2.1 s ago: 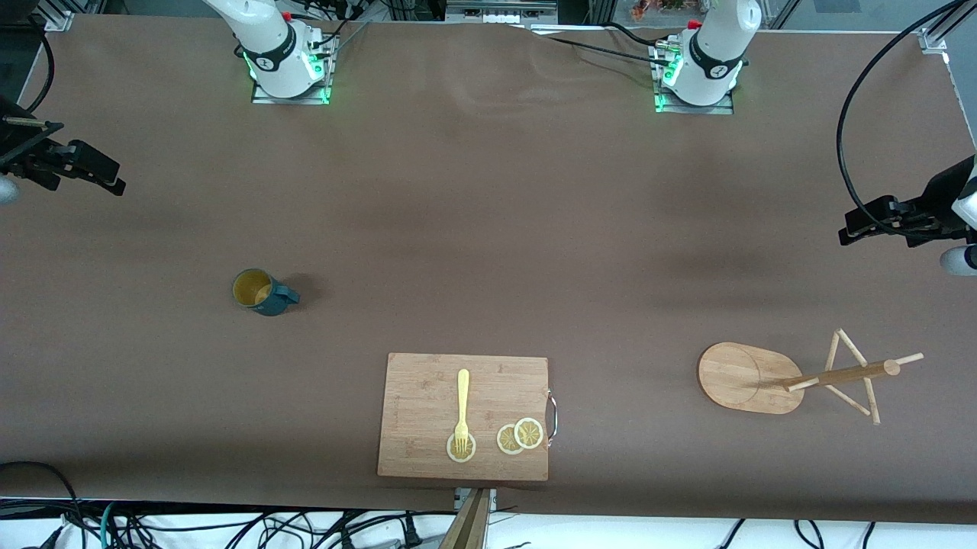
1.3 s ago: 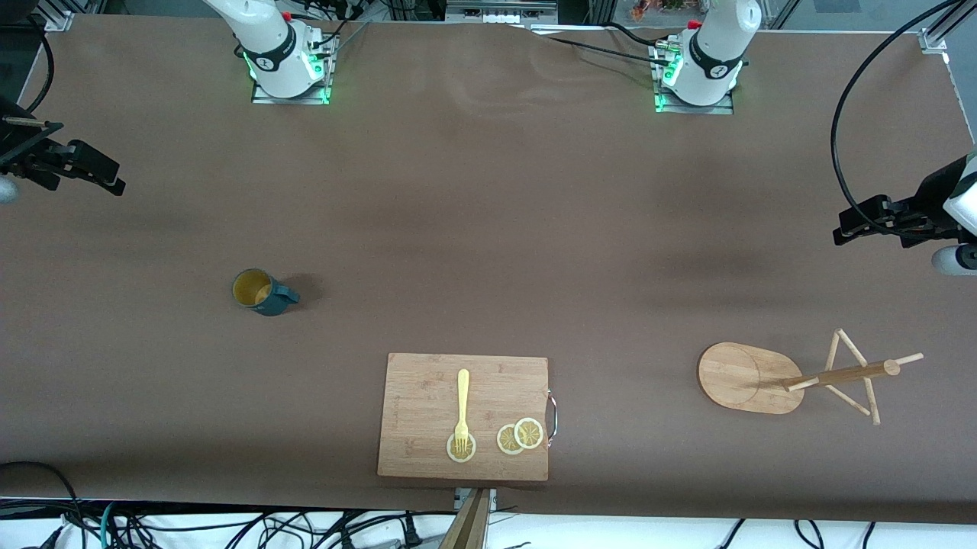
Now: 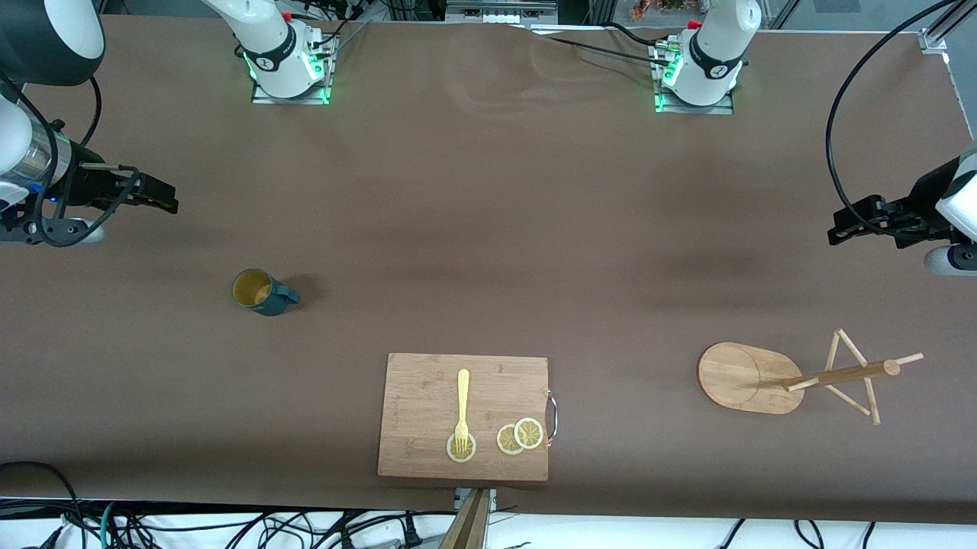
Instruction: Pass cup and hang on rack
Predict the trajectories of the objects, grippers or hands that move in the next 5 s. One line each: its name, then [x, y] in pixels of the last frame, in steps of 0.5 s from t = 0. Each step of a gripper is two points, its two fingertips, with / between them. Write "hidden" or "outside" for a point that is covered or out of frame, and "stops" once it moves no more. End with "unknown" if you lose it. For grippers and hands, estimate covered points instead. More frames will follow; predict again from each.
teal mug with yellow interior: [263, 293] [263, 293] [263, 293] [263, 293] [262, 293] [256, 296] [251, 284] [305, 269] [400, 262] [489, 264] [518, 268]
robot's left gripper: [832, 238]/[893, 241] [832, 239]/[892, 241] [835, 235]/[896, 237] [829, 222]/[889, 225] stops
robot's right gripper: [116, 207]/[172, 208] [140, 256]/[192, 257] [187, 278]/[232, 278] [217, 292]/[257, 292] [236, 295]/[246, 295] [234, 300]/[236, 300] [224, 287]/[226, 287] [266, 267]/[268, 267] [375, 255]/[378, 255] [468, 265]/[470, 265] [509, 280]/[511, 279]

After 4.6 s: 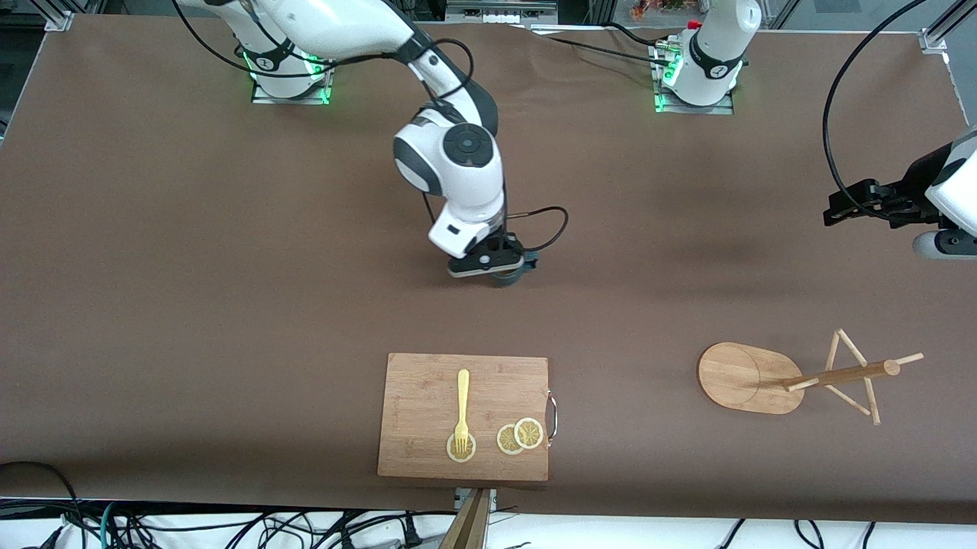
teal mug with yellow interior: [505, 265] [521, 269] [536, 273] stops
robot's left gripper: [827, 219]/[887, 221] [826, 220]/[886, 221] [819, 219]/[878, 222] [802, 207]/[861, 219] [769, 189]/[811, 225] [701, 186]/[720, 230] [647, 203]/[653, 248] [606, 205]/[610, 246] [566, 219]/[573, 256] [551, 238]/[558, 275] [552, 241]/[559, 278]
robot's right gripper: [482, 267]/[484, 267] [511, 280]/[513, 279] [517, 277]/[520, 275] [505, 279]/[539, 271] [444, 264]/[488, 258] [295, 249]/[348, 240] [136, 228]/[195, 221] [101, 212]/[157, 209] [74, 198]/[127, 198] [21, 163]/[82, 166] [39, 158]/[97, 159]

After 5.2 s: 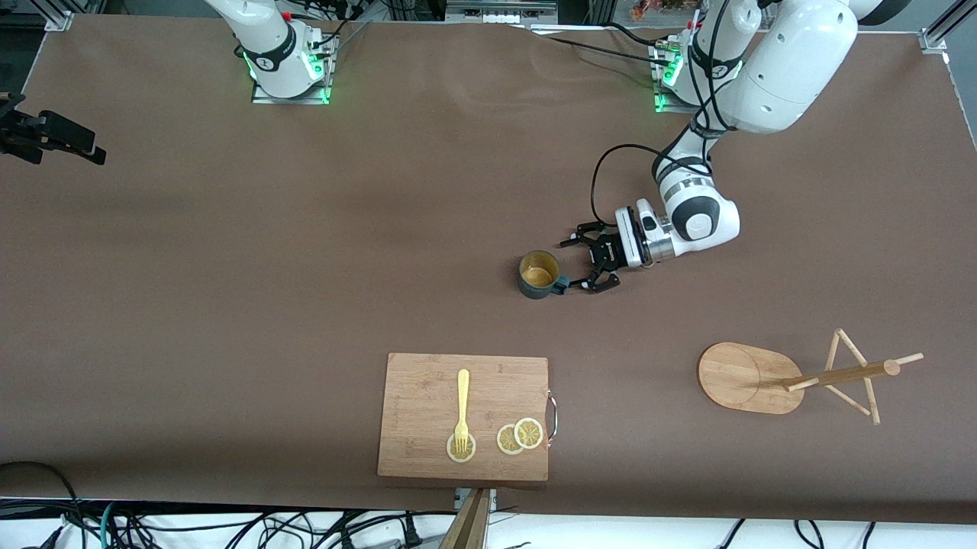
teal mug with yellow interior: [540, 274] [540, 274] [540, 274] [540, 274] [540, 274] [539, 275] [541, 279] [605, 277] [668, 275] [730, 276] [788, 281]
robot's left gripper: [560, 248]/[568, 284] [578, 262]/[590, 299] [576, 278]/[588, 316] [555, 270]/[563, 307] [554, 267]/[562, 304] [552, 275]/[555, 296] [552, 282]/[554, 291] [569, 278]/[571, 287] [658, 257]/[658, 267] [737, 238]/[733, 245] [795, 244]/[785, 245]

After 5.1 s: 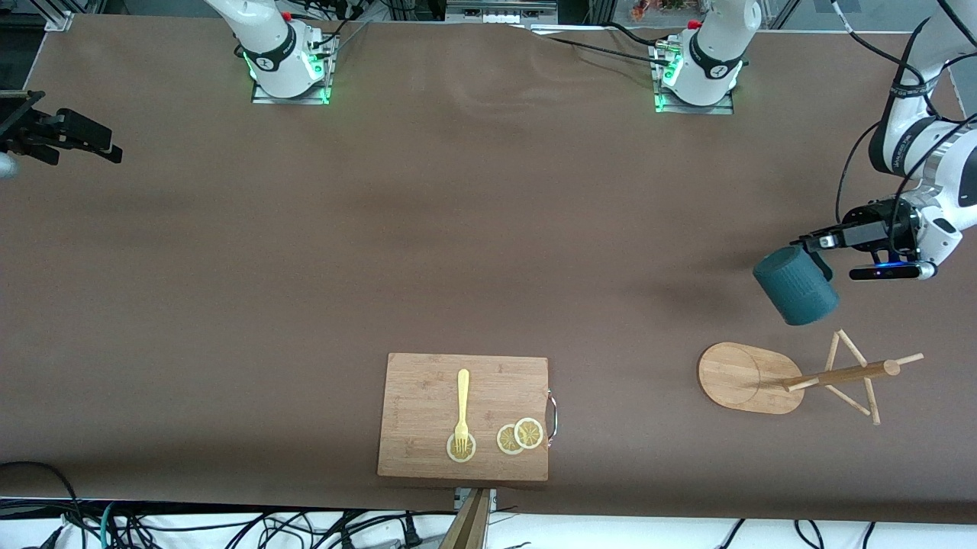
teal mug with yellow interior: [797, 284] [821, 301] [828, 314] [834, 328] [839, 338] [831, 339] stops
robot's left gripper: [803, 246]/[793, 247] [828, 263]/[815, 263] [834, 276]/[820, 276] [835, 291]/[822, 291] [843, 302]/[830, 302] [840, 304]/[822, 304] [841, 283]/[797, 285] [802, 210]/[786, 217] [817, 186]/[846, 201] [812, 235]/[870, 244] [813, 209]/[873, 208]

